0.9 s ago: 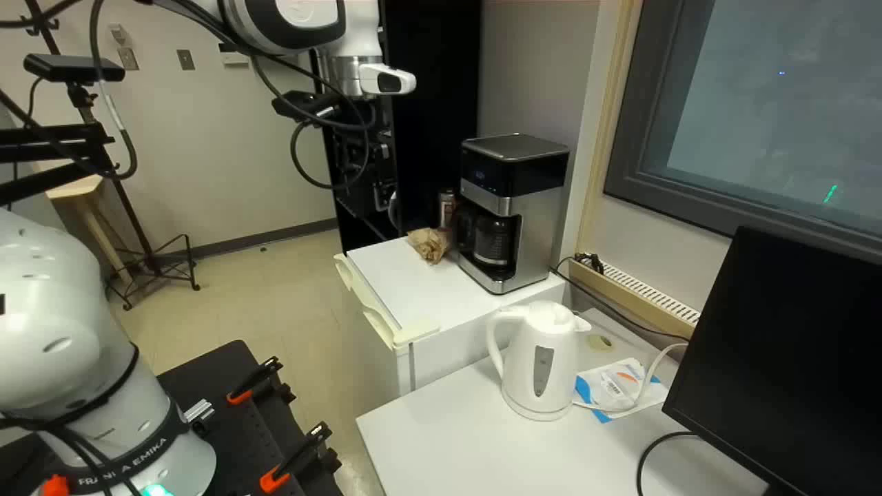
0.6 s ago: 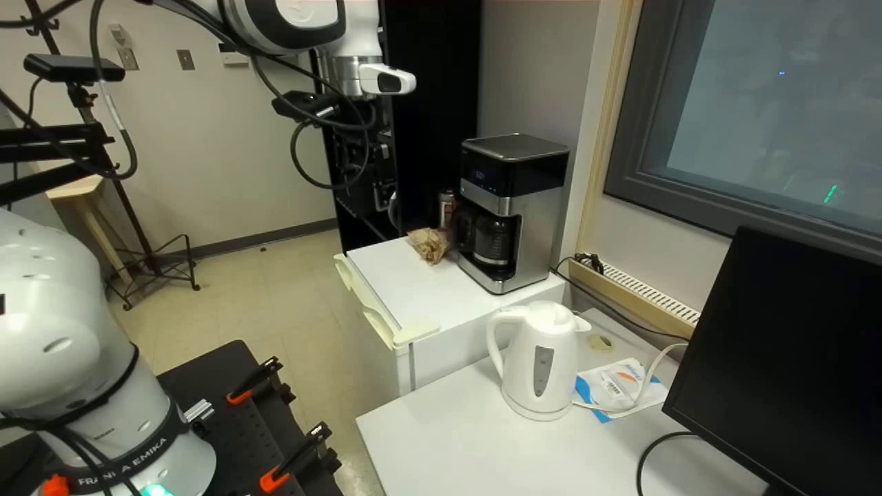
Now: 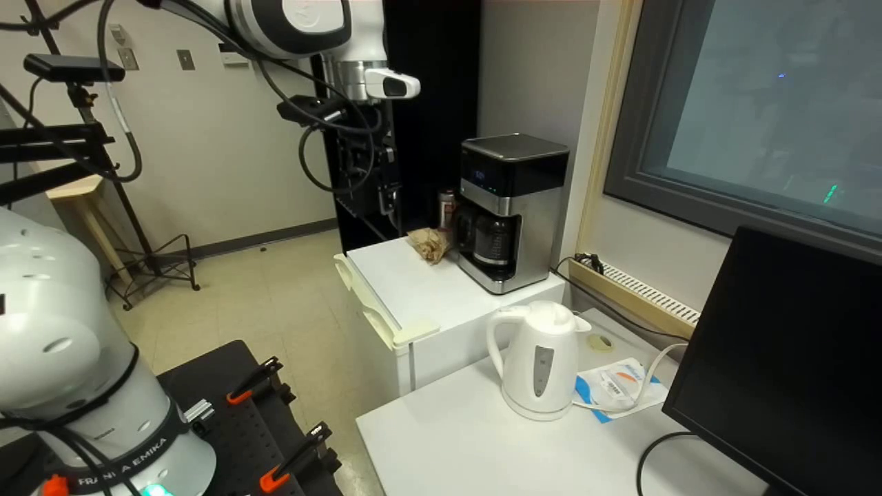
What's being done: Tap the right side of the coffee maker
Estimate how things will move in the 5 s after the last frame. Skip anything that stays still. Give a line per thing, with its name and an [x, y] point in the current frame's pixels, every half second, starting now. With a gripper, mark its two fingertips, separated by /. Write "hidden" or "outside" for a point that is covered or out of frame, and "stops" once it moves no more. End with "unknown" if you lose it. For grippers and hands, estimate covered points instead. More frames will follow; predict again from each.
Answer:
gripper: [389, 212]/[361, 200] [430, 212]/[395, 209] [448, 221]/[431, 224] [467, 216]/[466, 217] [479, 202]/[478, 203] [485, 197]/[484, 197] [488, 195]/[487, 196] [481, 202]/[480, 203] [457, 217]/[456, 218] [449, 209]/[448, 210] [429, 235]/[428, 235]

